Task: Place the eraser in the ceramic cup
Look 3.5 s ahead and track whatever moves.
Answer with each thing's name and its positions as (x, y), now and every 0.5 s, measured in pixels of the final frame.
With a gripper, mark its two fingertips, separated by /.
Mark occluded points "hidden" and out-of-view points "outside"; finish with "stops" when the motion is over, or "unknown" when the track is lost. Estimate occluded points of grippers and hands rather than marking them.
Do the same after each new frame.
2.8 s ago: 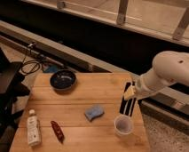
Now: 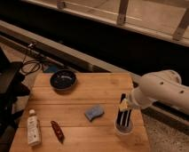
black eraser with white stripes: (125, 110) (125, 110) (129, 113) (129, 117) (127, 121) (123, 123) (124, 122) (126, 122)
robot's right gripper: (124, 109)/(130, 108) (125, 109)/(130, 108) (129, 111)/(135, 111) (132, 114)/(138, 114) (127, 119)/(132, 119) (117, 124)/(126, 122) (118, 118)/(138, 116) (116, 117)/(138, 116)

